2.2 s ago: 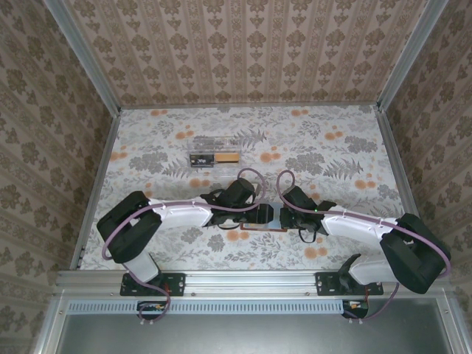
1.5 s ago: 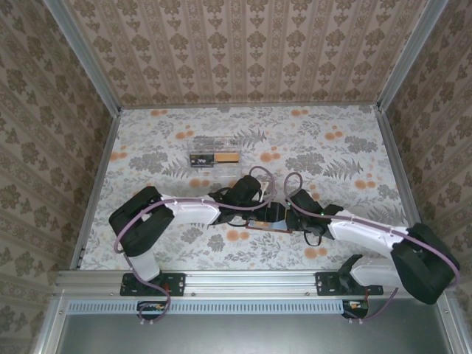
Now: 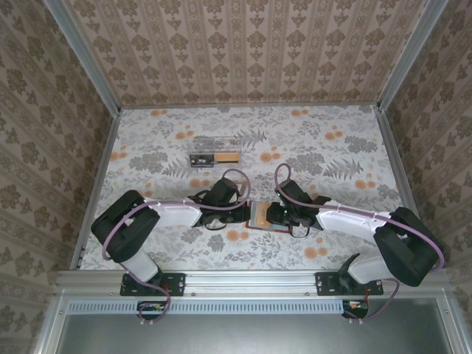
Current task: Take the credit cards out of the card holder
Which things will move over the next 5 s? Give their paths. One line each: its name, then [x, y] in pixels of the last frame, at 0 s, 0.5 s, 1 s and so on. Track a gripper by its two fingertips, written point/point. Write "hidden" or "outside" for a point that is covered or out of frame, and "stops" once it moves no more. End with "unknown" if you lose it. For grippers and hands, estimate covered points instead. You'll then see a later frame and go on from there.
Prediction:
gold credit card: [263, 215] [263, 214] [264, 214] [271, 213] [281, 212] [276, 204] [252, 184] [228, 167] hidden hidden hidden
robot's left gripper: [249, 215]/[249, 215] [254, 215]/[254, 215] [255, 216]/[255, 216] [255, 215]/[255, 215] [254, 215]/[254, 215] [242, 205]/[257, 205] [193, 190]/[215, 188] [166, 207]/[189, 204] [151, 215]/[175, 212] stops
robot's right gripper: [268, 216]/[273, 217] [268, 216]/[272, 217] [269, 216]/[271, 217] [277, 215]/[278, 216] [288, 214]/[289, 214] [288, 212]/[289, 213] [257, 187]/[258, 186] [223, 167]/[223, 166] [220, 164]/[220, 163] [223, 161]/[223, 160] [227, 157]/[227, 156]

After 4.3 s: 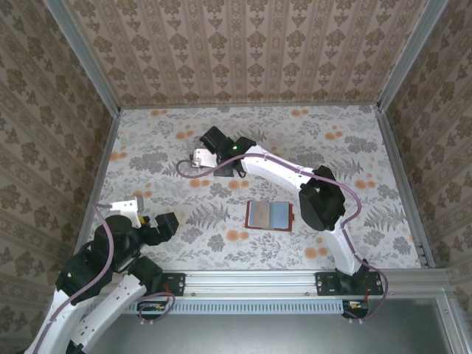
robot's left gripper: [149, 217]/[174, 214] [149, 217]/[174, 213] [149, 217]/[174, 213] [150, 216]/[175, 212] [150, 216]/[175, 212] [150, 216]/[176, 212] [158, 214]/[183, 211] [193, 213]/[213, 209] [235, 213]/[249, 212] [250, 214]/[261, 214] [254, 215]/[265, 214]
robot's right gripper: [221, 162]/[221, 161] [226, 157]/[226, 157] [228, 158]/[228, 158] [228, 162]/[229, 155] [229, 158]/[230, 148] [231, 158]/[233, 149] [233, 154]/[238, 142] [263, 185]/[276, 179] [286, 215]/[295, 216] stops

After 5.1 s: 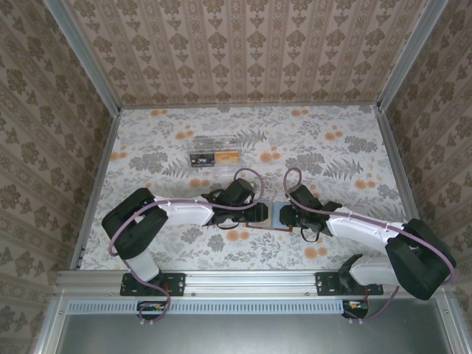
robot's left gripper: [254, 215]/[265, 214] [260, 215]/[275, 214] [273, 214]/[287, 214] [274, 214]/[288, 215] [250, 206]/[256, 206] [253, 213]/[253, 213] [256, 214]/[256, 214] stops
robot's right gripper: [283, 216]/[291, 216] [282, 216]/[290, 217] [291, 215]/[299, 216] [301, 214]/[310, 217] [281, 207]/[287, 208] [269, 213]/[273, 214] [270, 214]/[275, 215] [270, 214]/[273, 215] [276, 214]/[276, 214] [280, 214]/[281, 214] [274, 213]/[275, 214]

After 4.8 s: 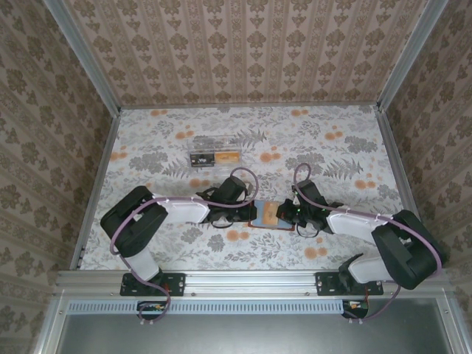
gold credit card: [271, 212] [267, 212] [265, 212] [265, 212] [265, 212] [267, 212] [273, 212] [273, 212] [274, 211] [275, 211] [287, 210]
robot's right gripper: [278, 214]/[278, 214] [272, 212]/[272, 213] [272, 212]/[272, 212] [270, 211]/[273, 212] [270, 210]/[273, 212] [272, 212]/[273, 212] [280, 211]/[280, 212] [281, 211]/[281, 212] [280, 211]/[282, 212] [279, 211]/[279, 212] [296, 210]/[296, 210]

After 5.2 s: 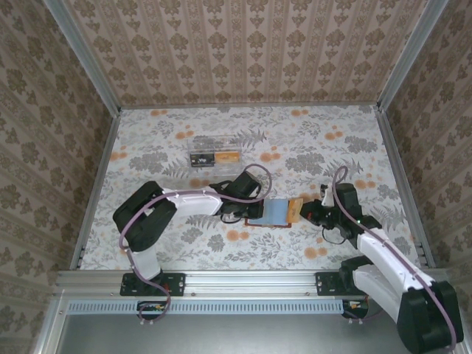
gold credit card: [294, 210] [288, 195] [241, 170] hidden hidden hidden hidden hidden hidden hidden [227, 154]
robot's left gripper: [260, 213]/[260, 213] [237, 195]/[246, 195] [171, 198]/[194, 195] [159, 212]/[183, 209] [152, 213]/[177, 210] [152, 213]/[177, 210] [152, 213]/[177, 210] [151, 213]/[177, 210] [151, 213]/[177, 210] [156, 211]/[183, 206] [142, 197]/[167, 184]
robot's right gripper: [299, 210]/[299, 211] [292, 195]/[293, 195] [246, 169]/[247, 169] [222, 162]/[222, 161] [225, 160]/[225, 160] [229, 158]/[229, 157] [228, 162]/[228, 155] [228, 152]/[228, 145] [230, 154]/[231, 146] [233, 148]/[237, 135] [262, 151]/[288, 136]

